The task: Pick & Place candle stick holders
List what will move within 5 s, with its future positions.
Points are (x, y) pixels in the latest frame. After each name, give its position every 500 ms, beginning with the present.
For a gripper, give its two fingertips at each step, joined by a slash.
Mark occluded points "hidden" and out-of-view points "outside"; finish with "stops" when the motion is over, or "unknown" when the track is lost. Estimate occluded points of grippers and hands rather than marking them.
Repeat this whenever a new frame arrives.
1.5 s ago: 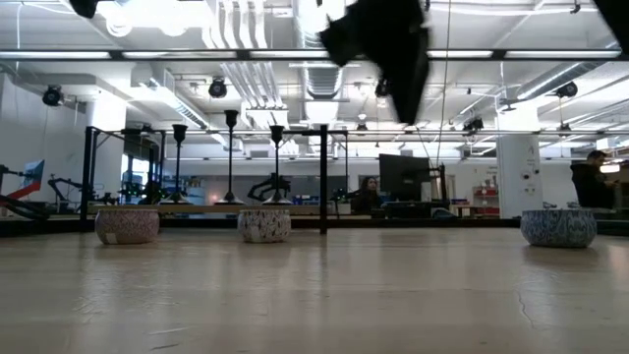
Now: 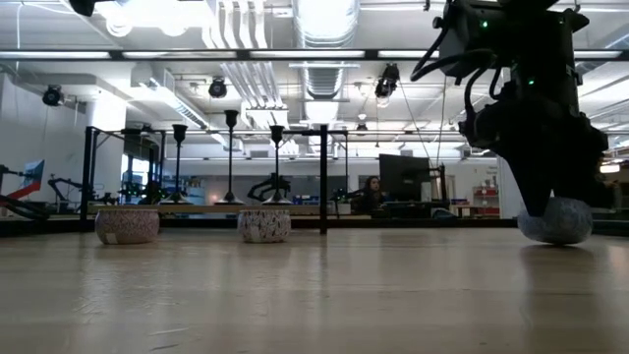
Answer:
blue speckled candle holder: (555, 221) (553, 224) (550, 227) (549, 228) (549, 228) (538, 225) (509, 216) (427, 210) (321, 210) (258, 215) (252, 225)
robot's right gripper: (535, 214)/(565, 214) (530, 213)/(562, 213) (531, 209)/(566, 211) (522, 207)/(557, 208) (545, 244)/(573, 234) (548, 250)/(569, 241) (517, 236)/(532, 235) (442, 227)/(449, 229) (323, 228)/(330, 230) (260, 236)/(276, 241) (257, 241)/(273, 243)

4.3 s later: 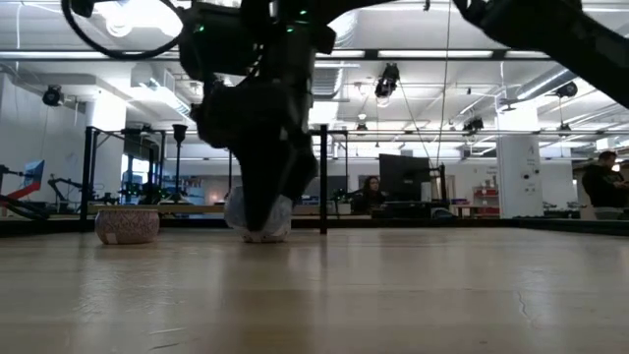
blue speckled candle holder: (258, 209) (257, 222) (246, 229) stops
robot's right gripper: (267, 224)/(282, 228) (265, 242)/(280, 244) (252, 238)/(274, 241) (269, 93)/(286, 117) (371, 33)/(375, 47) (427, 44)/(428, 47) (472, 82)/(472, 82) (491, 110)/(491, 110) (491, 99)/(491, 99) (489, 117)/(489, 117) (489, 120)/(489, 120)

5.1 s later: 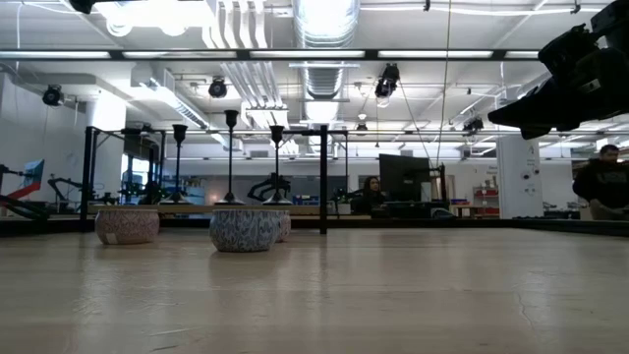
robot's left gripper: outside outside (162, 36)/(150, 36) (137, 107)/(125, 104) (128, 150)/(119, 150) (155, 151)/(148, 149) (163, 151)/(152, 147) (141, 173)/(121, 165) (148, 187)/(121, 183) (141, 211)/(111, 212) (137, 203)/(104, 200)

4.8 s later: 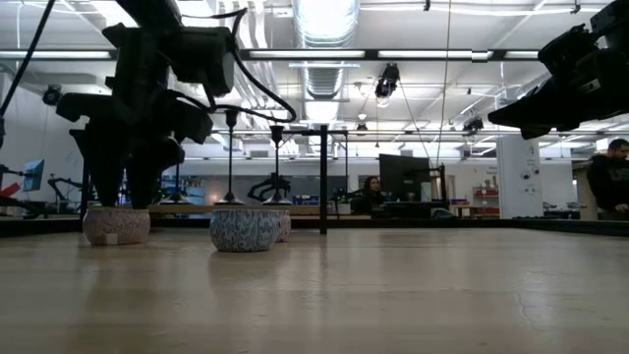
pink speckled candle holder: (117, 227) (117, 227) (117, 227) (117, 227) (117, 227) (117, 227) (117, 227) (119, 226) (110, 225) (146, 182) (191, 145)
robot's left gripper: (141, 210)/(111, 208) (137, 205)/(105, 202) (144, 206)/(113, 203) (141, 205)/(106, 205) (134, 204)/(94, 202) (145, 213)/(106, 212) (141, 229)/(101, 233) (139, 239)/(101, 246) (134, 238)/(108, 245) (144, 204)/(136, 206) (193, 153)/(218, 150)

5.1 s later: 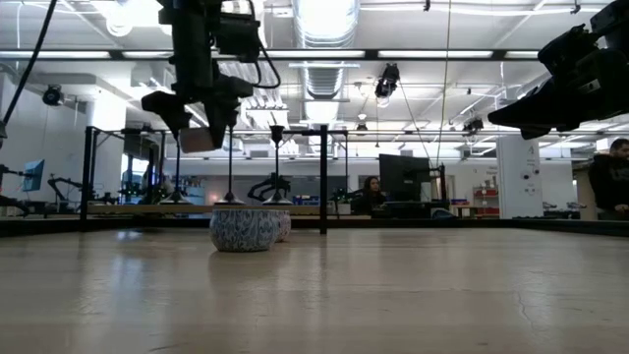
pink speckled candle holder: (200, 139) (185, 148) (179, 160) (175, 168) (175, 169) (175, 169) (176, 169) (174, 172) (165, 182) (164, 186) (165, 190)
robot's left gripper: (188, 151)/(215, 149) (170, 155)/(202, 158) (154, 169)/(184, 174) (163, 174)/(189, 178) (168, 176)/(186, 179) (175, 177)/(177, 179) (183, 177)/(172, 179) (185, 178)/(170, 180) (171, 191)/(152, 193) (175, 193)/(157, 195) (177, 195)/(160, 198)

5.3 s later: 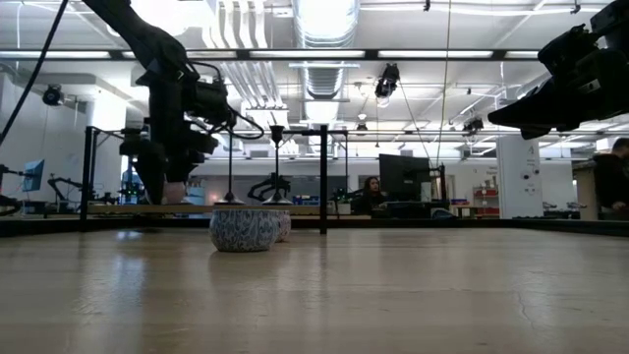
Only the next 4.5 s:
robot's left gripper: (175, 198)/(157, 202) (177, 199)/(156, 204) (177, 197)/(158, 203) (180, 191)/(164, 198) (175, 190)/(159, 197) (173, 190)/(157, 197) (173, 189)/(157, 195) (180, 182)/(163, 186) (183, 165)/(167, 169) (200, 129)/(180, 130)

